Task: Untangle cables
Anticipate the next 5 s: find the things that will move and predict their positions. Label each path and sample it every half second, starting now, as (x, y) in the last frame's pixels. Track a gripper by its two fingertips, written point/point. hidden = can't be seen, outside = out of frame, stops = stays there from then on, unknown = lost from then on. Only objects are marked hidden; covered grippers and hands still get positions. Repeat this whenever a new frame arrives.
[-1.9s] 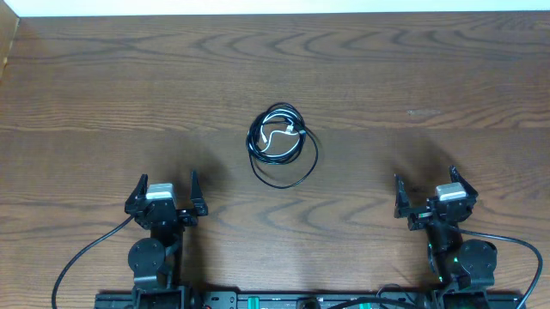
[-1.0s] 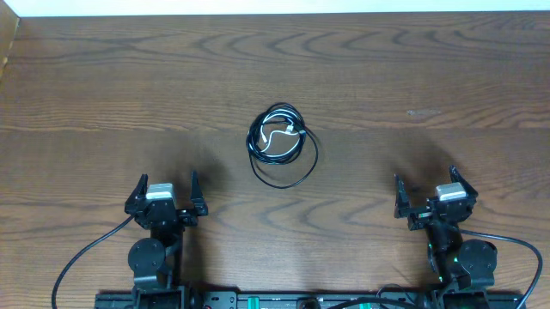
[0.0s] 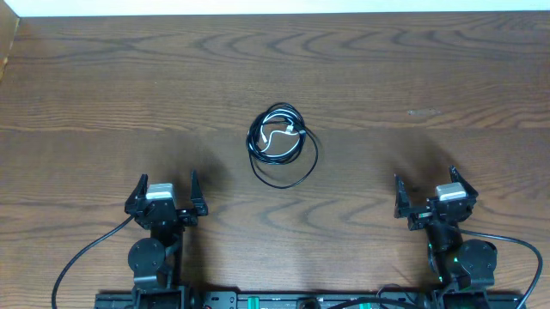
white cable: (279, 134) (279, 134) (279, 134) (279, 134) (279, 134) (279, 134) (279, 134) (279, 134) (279, 134) (281, 136) (265, 123)
long black cable: (279, 142) (279, 142) (279, 142) (279, 142) (279, 142) (279, 142) (279, 142) (279, 142) (279, 142) (281, 145) (258, 136)
short black cable: (277, 133) (277, 133) (277, 133) (277, 133) (277, 133) (277, 133) (277, 133) (277, 133) (277, 133) (278, 136) (258, 122)
robot's left gripper: (148, 176)/(194, 174) (148, 176)/(194, 174) (148, 176)/(194, 174) (141, 171)/(189, 169) (156, 153)/(202, 155) (154, 127)/(201, 125) (196, 114)/(236, 111) (228, 130)/(254, 128) (246, 137)/(259, 138) (254, 140)/(256, 140) (266, 104)/(268, 105)
robot's right gripper: (398, 177)/(447, 167) (398, 177)/(447, 167) (399, 176)/(448, 166) (392, 178)/(439, 165) (390, 172)/(439, 153) (371, 128)/(411, 103) (360, 103)/(393, 84) (359, 102)/(388, 90) (360, 102)/(390, 90) (360, 102)/(391, 90) (328, 92)/(355, 78)

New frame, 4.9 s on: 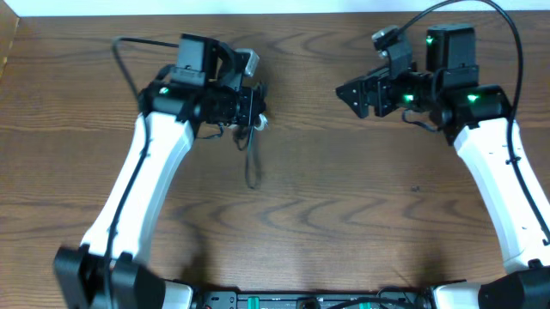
white cable: (258, 122) (294, 125) (296, 140) (303, 138) (268, 117) (269, 118) (269, 121) (282, 116) (315, 97) (350, 88) (373, 105)
long black cable: (252, 133) (284, 146) (290, 158) (290, 154) (265, 131) (266, 128) (267, 127) (276, 126) (292, 122) (291, 123) (288, 127)
short black cable: (251, 120) (285, 127) (290, 142) (293, 142) (266, 123) (269, 120) (271, 119) (282, 116) (307, 103) (346, 90) (383, 101)
robot's left gripper: (263, 105)/(264, 105) (285, 111)/(286, 111) (297, 125)/(298, 125) (300, 124)/(301, 124) (271, 94)/(272, 93) (273, 85)/(275, 85) (273, 86)/(275, 85) (269, 89)/(271, 88) (250, 112)/(252, 111) (237, 127)/(239, 126) (226, 126)/(228, 126)
robot's right gripper: (335, 91)/(363, 77) (314, 102)/(340, 86) (307, 119)/(323, 92) (309, 90)/(309, 90) (344, 104)/(355, 105) (290, 87)/(307, 89) (265, 101)/(283, 106) (275, 103)/(275, 103) (319, 79)/(319, 79) (371, 63)/(371, 63) (474, 71)/(474, 71)

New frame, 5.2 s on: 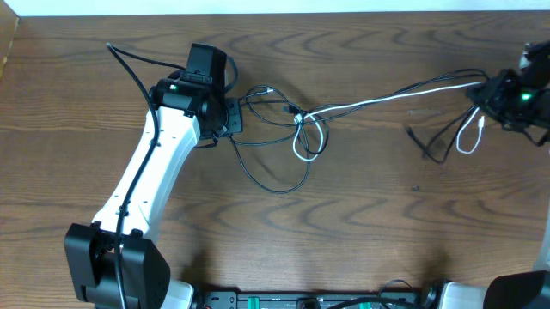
white cable: (378, 116) (331, 129) (316, 134) (319, 133) (317, 127) (304, 112) (299, 114) (295, 116) (263, 122) (251, 113) (254, 108)
long black cable: (288, 130) (288, 147) (288, 154) (288, 154) (291, 148) (294, 149) (294, 148) (291, 145) (278, 159) stops
short black cable: (395, 112) (374, 133) (365, 142) (365, 142) (360, 140) (351, 135) (351, 135) (348, 133) (341, 141) stops
robot's left gripper: (226, 125)/(228, 124) (245, 126)/(270, 131) (269, 133)/(298, 136) (277, 152)/(292, 153) (282, 104)/(284, 104) (283, 80)/(285, 80) (286, 78)/(288, 78) (286, 78)/(288, 78) (285, 76)/(286, 76) (240, 50)/(242, 51) (238, 53)/(240, 53)
robot's right gripper: (469, 92)/(469, 93) (398, 101)/(424, 105) (394, 97)/(421, 102) (393, 97)/(421, 102) (372, 91)/(398, 92) (323, 98)/(346, 93) (293, 112)/(311, 108) (280, 120)/(299, 119) (282, 125)/(298, 129) (291, 125)/(308, 128) (292, 107)/(307, 85)

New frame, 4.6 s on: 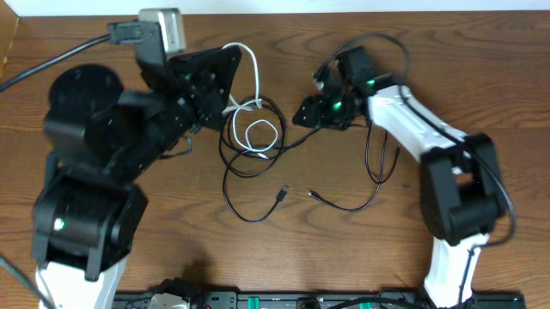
white cable: (250, 110) (255, 108) (260, 105) (336, 90) (428, 71) (501, 56) (494, 58) (452, 93) (452, 93) (452, 93) (460, 94)
short black cable: (339, 142) (339, 141) (339, 140) (346, 135) (353, 128) (360, 123) stops
robot's left gripper: (236, 50)/(238, 50) (239, 53)/(241, 53) (254, 40)/(256, 40) (258, 56)/(263, 56) (239, 75)/(277, 66) (239, 75)/(277, 66) (238, 75)/(277, 67) (238, 76)/(277, 67) (237, 86)/(275, 78) stops
robot's right gripper: (294, 120)/(311, 121) (285, 117)/(296, 91) (254, 119)/(257, 88) (290, 56)/(290, 56) outside outside outside (455, 17)/(455, 17) (420, 63)/(436, 66) (413, 80)/(430, 82) (413, 93)/(420, 95)

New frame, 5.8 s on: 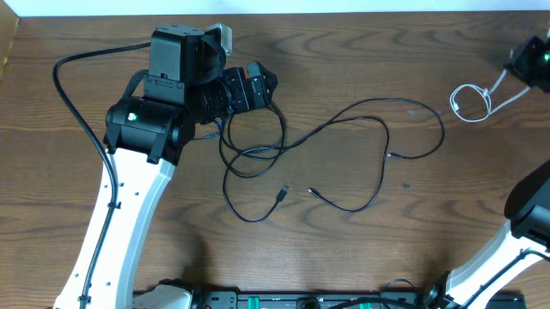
white cable: (483, 98) (471, 100) (466, 100) (466, 100) (469, 98) (480, 91) (493, 82) (503, 76) stops
robot's left gripper: (237, 87)/(275, 80) (237, 87)/(275, 79) (237, 88)/(275, 80) (237, 90)/(275, 82) (237, 88)/(275, 80) (231, 88)/(270, 79) (227, 86)/(270, 77) (233, 106)/(274, 104) (272, 128)/(301, 132) (275, 133)/(290, 135) (283, 132)/(284, 132)
robot's right gripper: (510, 63)/(510, 63) (483, 85)/(511, 98) (468, 105)/(493, 116) (491, 106)/(512, 114) (488, 99)/(508, 105) (532, 66)/outside (545, 45)/outside (474, 37)/(504, 53) (432, 53)/(468, 64) (412, 68)/(449, 76) (401, 70)/(438, 76)

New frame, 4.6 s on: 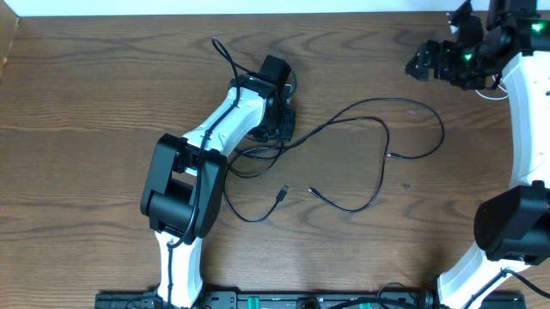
long black cable: (282, 154) (280, 153) (258, 142) (258, 139) (264, 134) (266, 133) (275, 120) (286, 104) (286, 114) (260, 138) (250, 156)
short black cable: (361, 127) (361, 127) (349, 123) (343, 121) (342, 119) (343, 118) (364, 105) (389, 88) (412, 94) (427, 115) (424, 119)
robot's left gripper: (275, 134)/(290, 135) (282, 134)/(283, 134) (238, 102)/(239, 102) (240, 103)/(241, 103) (244, 95)/(245, 94) (244, 83)/(245, 82) (247, 85)/(249, 84) (209, 72)/(210, 71) (192, 110)/(194, 109) (130, 123)/(132, 122) (182, 119)/(204, 118)
robot's right gripper: (406, 69)/(443, 76) (401, 70)/(438, 76) (372, 70)/(406, 70) (302, 82)/(332, 74) (269, 101)/(292, 90) (272, 139)/(278, 118) (245, 120)/(245, 120) (359, 34)/(359, 34) (440, 11)/(440, 11) (467, 71)/(467, 71) (428, 72)/(428, 72)

